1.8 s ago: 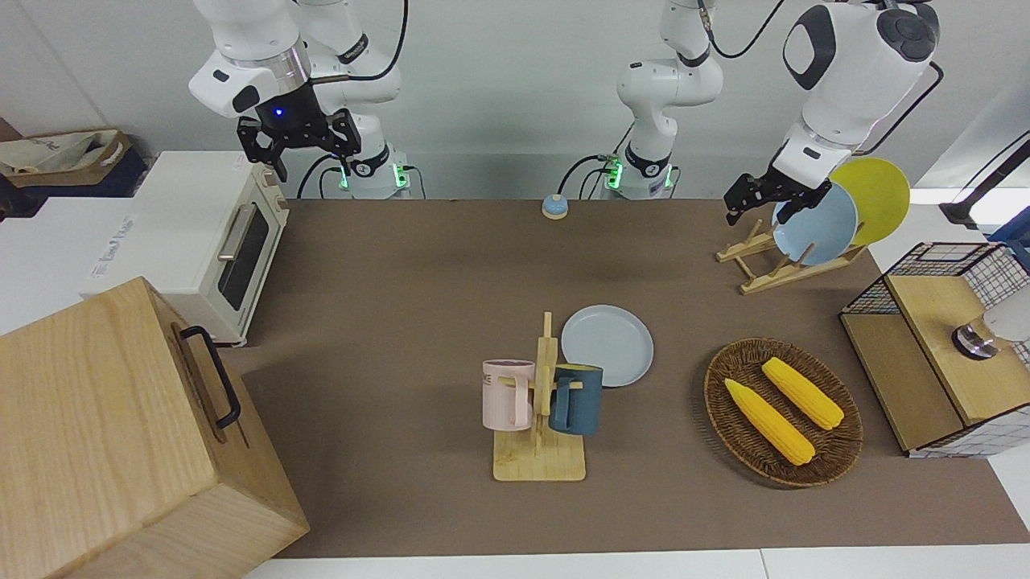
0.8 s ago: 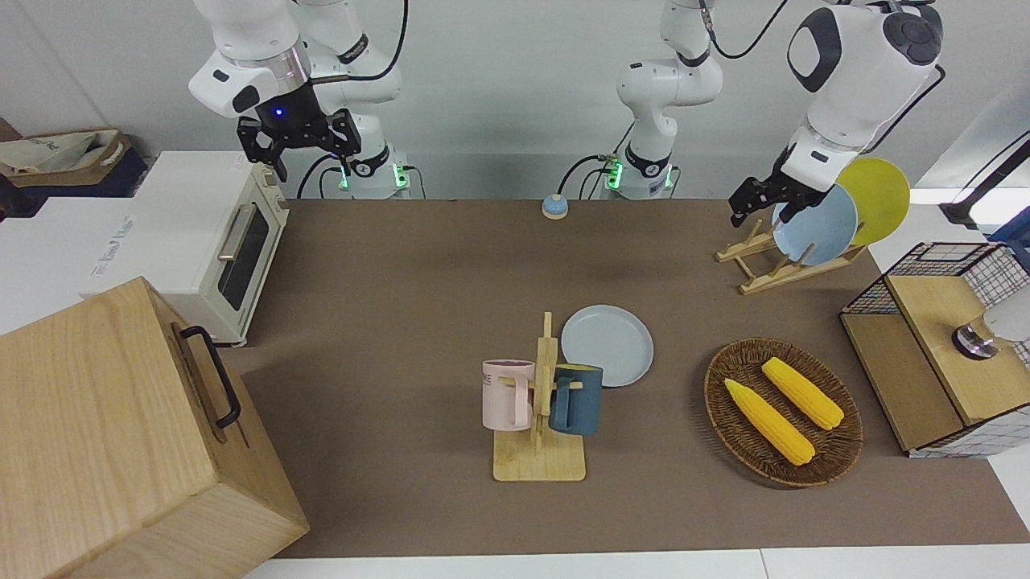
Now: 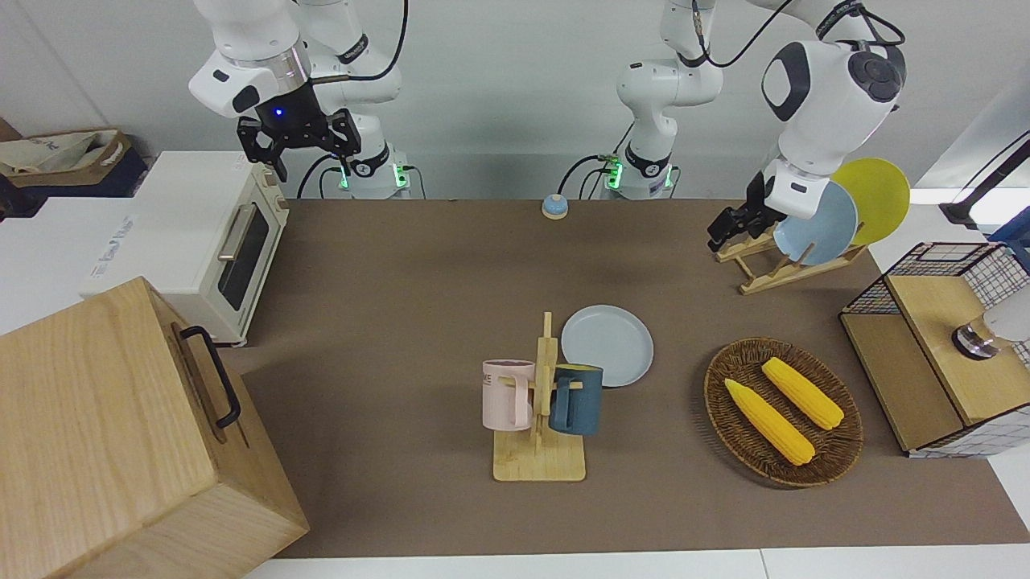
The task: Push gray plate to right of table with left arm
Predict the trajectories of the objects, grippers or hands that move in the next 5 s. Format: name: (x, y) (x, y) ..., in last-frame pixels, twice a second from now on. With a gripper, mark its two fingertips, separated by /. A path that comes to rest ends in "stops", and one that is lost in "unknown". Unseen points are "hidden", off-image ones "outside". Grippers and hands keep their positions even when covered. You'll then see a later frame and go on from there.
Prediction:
gray plate: (607, 346) (607, 346) (607, 346) (607, 346) (607, 346) (607, 346) (607, 346) (605, 345) (602, 344) (596, 341) (575, 335)
robot's left gripper: (712, 249)/(749, 236) (681, 271)/(716, 256) (658, 292)/(692, 276) (635, 316)/(667, 300) (627, 327)/(659, 311) (625, 328)/(657, 312) (624, 328)/(653, 314) (632, 326)/(641, 321) (635, 325)/(637, 324) (626, 323)/(627, 322) (605, 318)/(606, 317)

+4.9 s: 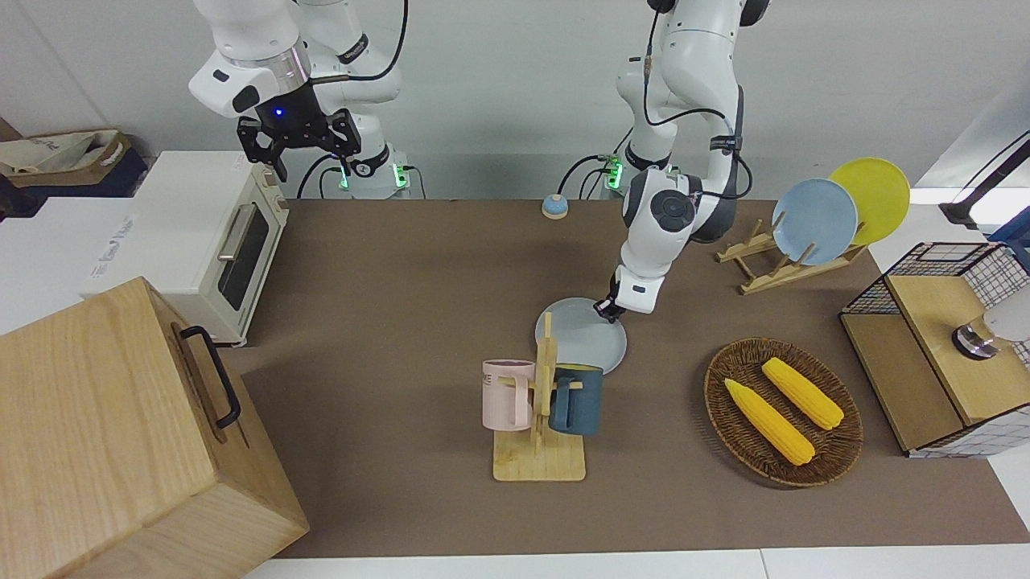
gray plate: (581, 336) (558, 332) (525, 328) (494, 328) (469, 326) (440, 323) (419, 323) (400, 323) (391, 320) stops
robot's left gripper: (610, 319)/(611, 318) (589, 314)/(590, 313) (555, 308)/(556, 307) (525, 309)/(526, 309) (498, 306)/(499, 305) (472, 304)/(473, 303) (453, 305)/(454, 305) (434, 304)/(435, 303) (427, 303)/(428, 302) (426, 305)/(431, 303) (419, 310)/(438, 302)

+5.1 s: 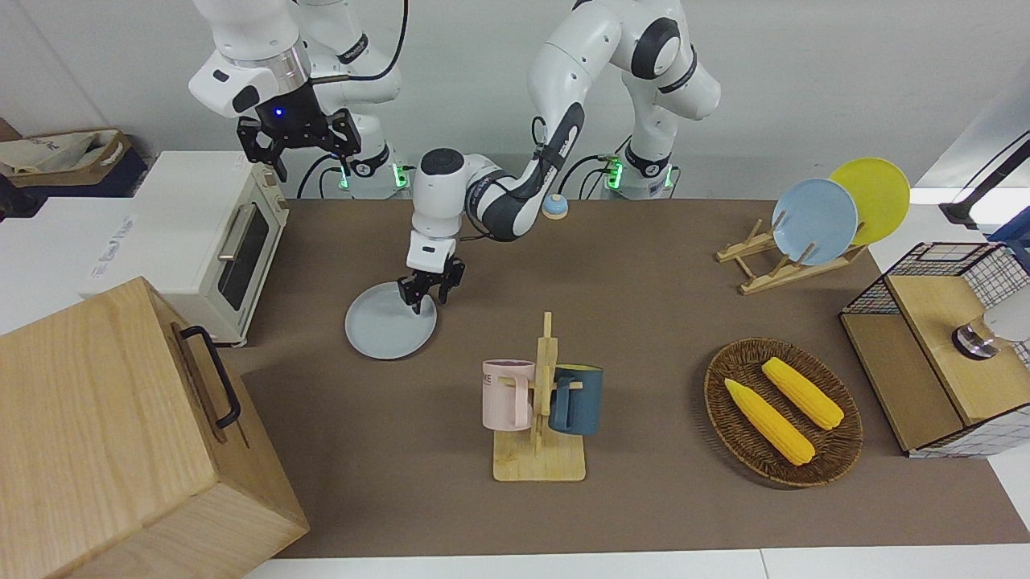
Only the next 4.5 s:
robot's left gripper: (418, 312)/(442, 302) (435, 305)/(472, 288) (484, 287)/(524, 268) (558, 260)/(603, 243) (625, 226)/(674, 214) (688, 216)/(739, 207) (740, 202)/(792, 198) (745, 204)/(796, 201) stops

